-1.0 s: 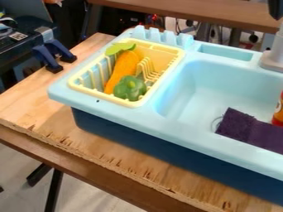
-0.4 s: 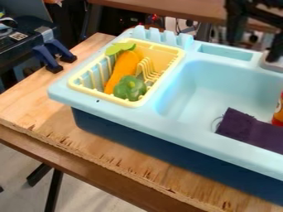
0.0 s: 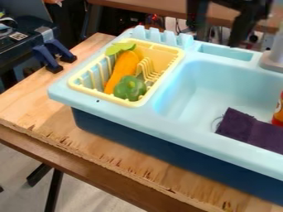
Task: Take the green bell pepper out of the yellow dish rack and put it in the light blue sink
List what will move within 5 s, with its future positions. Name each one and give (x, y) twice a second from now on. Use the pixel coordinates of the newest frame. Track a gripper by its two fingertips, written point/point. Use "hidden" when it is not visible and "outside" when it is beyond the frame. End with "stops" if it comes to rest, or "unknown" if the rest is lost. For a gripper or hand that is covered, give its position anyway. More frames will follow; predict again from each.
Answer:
green bell pepper: (130, 89) (130, 89) (130, 89) (130, 89) (130, 89) (130, 89) (130, 89) (130, 89) (130, 89) (130, 87) (140, 67)
black robot gripper: (197, 34)/(233, 46) (159, 29)/(191, 41) (142, 33)/(172, 47) (132, 39)/(160, 55) (115, 49)/(143, 64) (102, 60)/(129, 75) (107, 70)/(135, 85) (109, 78)/(137, 92) (109, 84)/(137, 97) (115, 86)/(130, 93) (128, 67)/(134, 69)

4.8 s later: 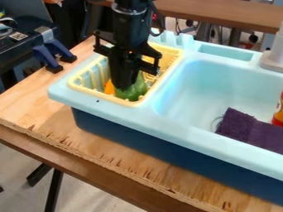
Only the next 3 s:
green bell pepper: (130, 86) (154, 39) (196, 45) (196, 80) (194, 87) (198, 85) (204, 83)
black robot gripper: (119, 87)/(125, 90) (142, 36)/(148, 37) (182, 41)/(189, 42) (185, 73)/(191, 74) (183, 79)/(190, 81) (189, 75)/(199, 77) (201, 67)/(228, 69)

